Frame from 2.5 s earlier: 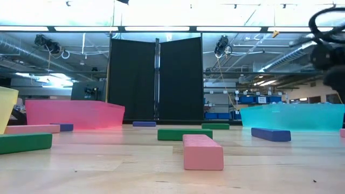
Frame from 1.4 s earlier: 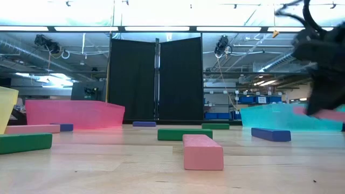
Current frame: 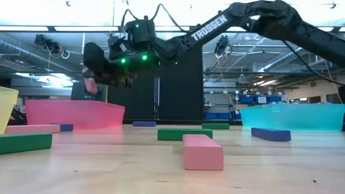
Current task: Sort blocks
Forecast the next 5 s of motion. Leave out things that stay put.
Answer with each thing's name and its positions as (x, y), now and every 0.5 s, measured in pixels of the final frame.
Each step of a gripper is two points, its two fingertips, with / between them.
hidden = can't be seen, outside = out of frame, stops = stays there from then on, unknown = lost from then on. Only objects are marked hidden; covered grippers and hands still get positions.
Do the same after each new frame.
green block: (185, 135) (185, 135) (185, 135) (185, 135) (185, 135) (212, 117) (231, 85) (252, 74) hidden hidden hidden
robot's left gripper: outside outside (156, 27)/(165, 12) (186, 100)/(192, 96) (187, 143)/(190, 149) (212, 129)/(216, 130) (238, 66)/(244, 63) (260, 69)/(265, 65) (272, 93)/(279, 86) (269, 74)/(279, 62) (259, 44)/(265, 39)
robot's right gripper: (83, 73)/(91, 78) (110, 49)/(119, 59) (201, 19)/(204, 31) outside outside outside outside outside outside stops

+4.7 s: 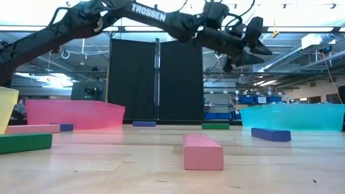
green block: (216, 126) (216, 126) (216, 126) (216, 126) (216, 126) (216, 126) (218, 103) (248, 77) hidden hidden hidden
robot's left gripper: (264, 60)/(272, 52) (242, 42)/(247, 37) (175, 20)/(177, 13) (142, 9)/(143, 2) outside outside (140, 9)/outside (166, 41)/(170, 31) (188, 59)/(194, 51) (187, 50)/(181, 48) (215, 90)/(185, 100)
robot's right gripper: outside outside (218, 5)/(224, 12) (205, 78)/(209, 80) (211, 118)/(209, 115) (215, 134)/(214, 132) (212, 115)/(212, 114) (248, 68)/(250, 67) (283, 96)/(288, 95) (256, 89)/(270, 91) (248, 74)/(258, 81)

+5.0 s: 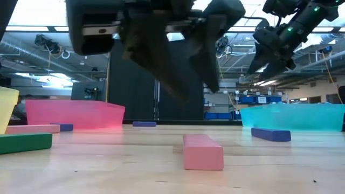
pink block: (202, 151) (206, 151) (212, 152) (219, 152) (217, 114) (182, 109) (162, 83) (118, 74) (84, 96) hidden hidden
robot's left gripper: (215, 90)/(185, 100) (227, 132)/(182, 149) (220, 153)/(182, 167) (208, 163)/(185, 170) (224, 111)/(210, 113) (179, 111)/(174, 111) (162, 87)/(161, 87) (115, 69)/(116, 69) (81, 95)/(85, 97) (92, 83)/(101, 82) (98, 44)/(105, 33)
robot's right gripper: (248, 74)/(258, 81) (247, 74)/(256, 81) (246, 73)/(256, 80) (244, 71)/(254, 79) (244, 71)/(254, 79) (242, 70)/(252, 78) (240, 67)/(250, 75) (232, 57)/(241, 67) (205, 60)/(214, 71) (159, 80)/(168, 82) (146, 107)/(152, 105)

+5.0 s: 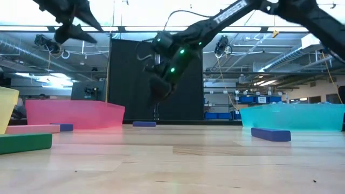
blue block: (144, 124) hidden hidden hidden hidden hidden hidden (143, 113) (108, 88) (82, 69) hidden
robot's left gripper: (98, 44)/(105, 33) (107, 24)/(110, 8) (107, 23)/(110, 7) (108, 21)/(111, 5) (108, 21)/(111, 5) (108, 21)/(111, 5) (108, 21)/(111, 4) (108, 21)/(111, 4) (111, 14)/outside (111, 12)/outside (112, 9)/outside
robot's right gripper: (146, 107)/(152, 105) (145, 118)/(150, 114) (150, 125)/(154, 122) (151, 123)/(152, 122) (150, 123)/(151, 122) (151, 127)/(152, 125) (151, 126)/(152, 125) (152, 120)/(153, 119) (125, 95)/(126, 95) (34, 26)/(41, 31) outside

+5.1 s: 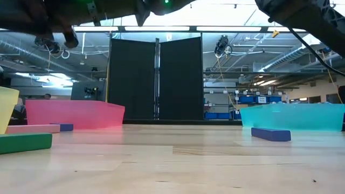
robot's left gripper: (112, 9)/outside (112, 10)/outside (112, 10)/outside (108, 27)/(110, 11) (80, 75)/(84, 65) (39, 88)/(42, 79) (39, 107)/(45, 105) (40, 113)/(45, 112) (37, 113)/(46, 113) (37, 113)/(48, 114) (28, 135)/(41, 135)
robot's right gripper: outside outside outside/(10, 3) (101, 35)/(109, 44) (216, 18)/(219, 26) (238, 21)/(240, 29) stops

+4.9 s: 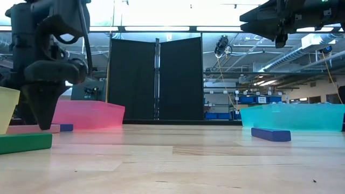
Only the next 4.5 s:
pink block: (32, 130) (47, 114) (62, 97) (79, 79) (93, 63) hidden hidden hidden hidden hidden
blue block: (271, 135) (271, 135) (271, 135) (271, 135) (271, 135) (271, 135) (271, 135) (271, 135) (271, 135) (254, 133)
robot's left gripper: (31, 130)/(44, 130) (24, 138)/(34, 139) (28, 131)/(31, 131) (90, 72)/(94, 72) (93, 75)/(97, 77) (91, 83)/(99, 86) (137, 65)/(146, 59) (150, 12)/outside outside outside
robot's right gripper: (238, 20)/(240, 28) (238, 20)/(240, 28) (238, 20)/(240, 28) (238, 19)/(240, 27) (239, 17)/(239, 26) (239, 15)/(239, 25) (212, 29)/(216, 38) (234, 86)/(250, 91) (250, 135)/(277, 136) (256, 142)/(268, 142)

